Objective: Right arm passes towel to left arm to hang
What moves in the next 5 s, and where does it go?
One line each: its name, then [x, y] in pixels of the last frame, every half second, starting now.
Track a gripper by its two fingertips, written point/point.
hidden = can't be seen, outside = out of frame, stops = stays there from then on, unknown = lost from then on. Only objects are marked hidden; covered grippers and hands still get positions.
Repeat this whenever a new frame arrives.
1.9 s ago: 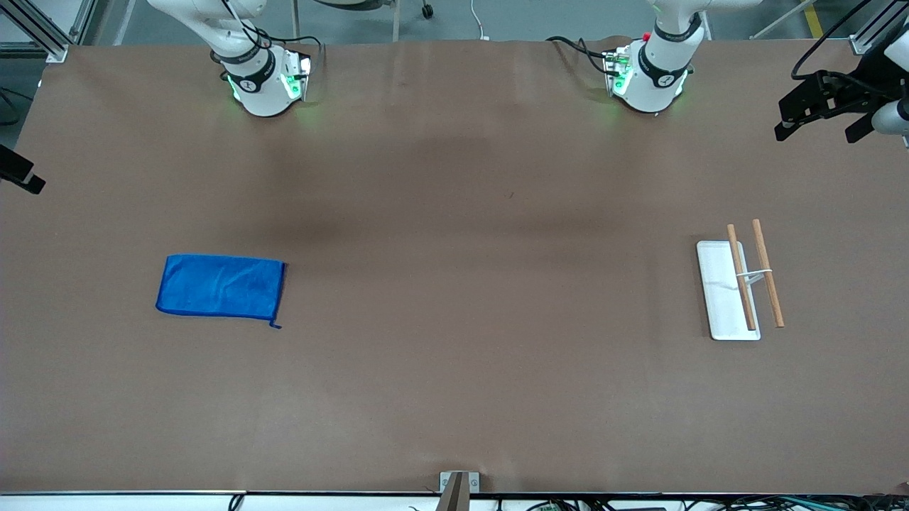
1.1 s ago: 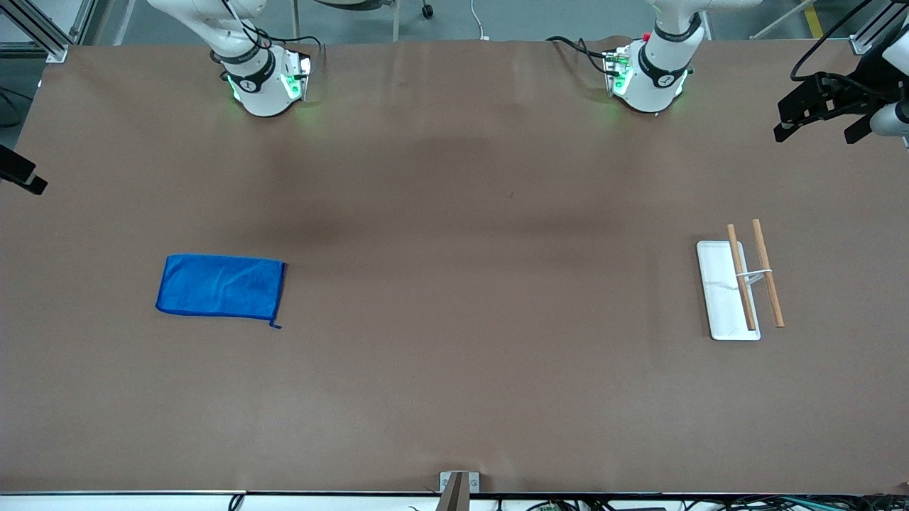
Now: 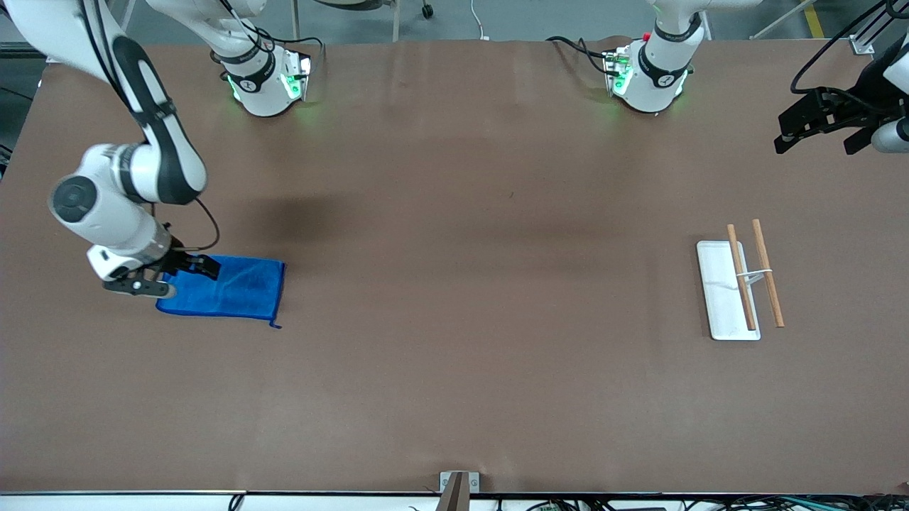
blue towel: [222, 287] [222, 287] [221, 287] [221, 286] [235, 282] [279, 280] [359, 257] [459, 219] [521, 186] [545, 158] [558, 142]
robot's left gripper: [780, 148]/[843, 149] [781, 160]/[845, 161] [778, 161]/[841, 162] [777, 162]/[839, 163] [776, 162]/[839, 163] [774, 164]/[836, 165] [769, 164]/[831, 167] [744, 140]/[790, 159] [704, 126]/[722, 157] [660, 121]/[657, 152] [645, 124]/[628, 151]
robot's right gripper: [174, 272]/[213, 276] [196, 284]/[232, 285] [204, 285]/[230, 286] [210, 286]/[222, 287] [222, 277]/[225, 278] [255, 275]/[258, 275] [341, 262]/[344, 262] [460, 219]/[462, 219] [529, 167]/[531, 166] [558, 133]/[560, 131] [559, 131]/[562, 129]

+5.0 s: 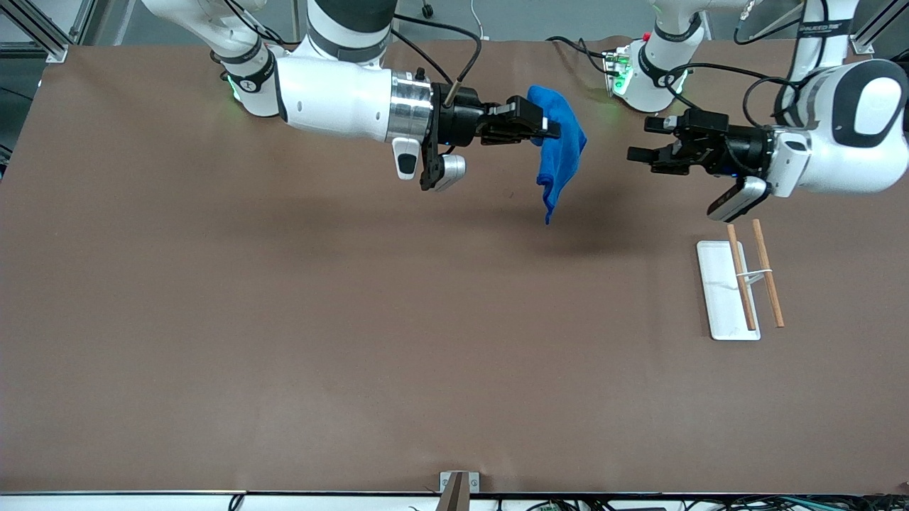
blue towel: [558, 142] [575, 126] [569, 124] [570, 124] [571, 124] [569, 136] [605, 174] [670, 237] [707, 279] [773, 277] [775, 277]
robot's left gripper: [645, 124]/[628, 151] [598, 133]/[584, 156] [581, 140]/[569, 159] [576, 144]/[568, 156] [571, 150]/[571, 150] [579, 150]/[578, 151] [612, 163]/[612, 164] [687, 214]/[688, 215] [746, 265]/[747, 265] [842, 266]/[842, 266] [846, 268]/[847, 268]
robot's right gripper: [559, 131]/[562, 129] [576, 110]/[578, 109] [580, 106]/[582, 105] [580, 107]/[582, 105] [580, 106]/[583, 105] [576, 111]/[582, 107] [474, 164]/[504, 150] [295, 242]/[339, 243] [139, 266]/[185, 281] [33, 224]/[86, 236] outside/[49, 206]

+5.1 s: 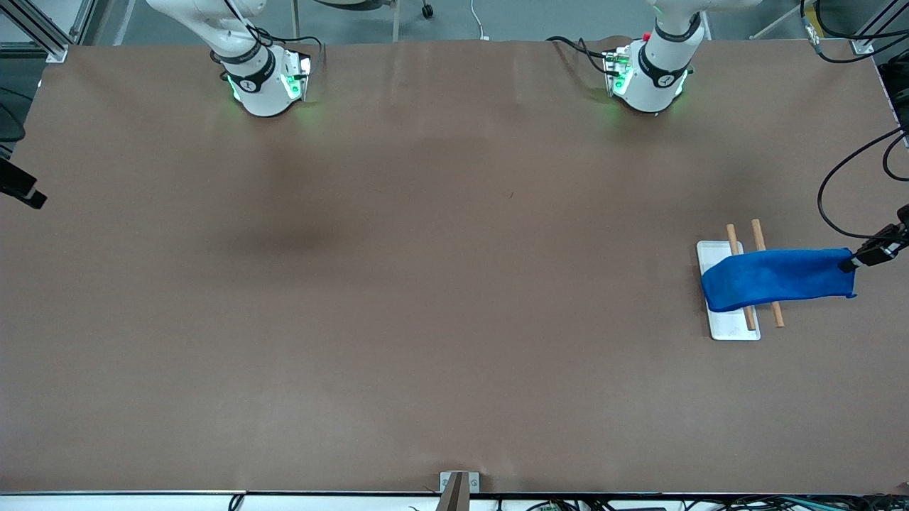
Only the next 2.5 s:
blue towel: [775, 277] [752, 278] [741, 278] stops
robot's left gripper: [843, 269]/[843, 269] [842, 275]/[846, 260] [877, 265]/[890, 245] [841, 251]/[882, 244] [804, 174]/[861, 178] [821, 149]/[887, 155]

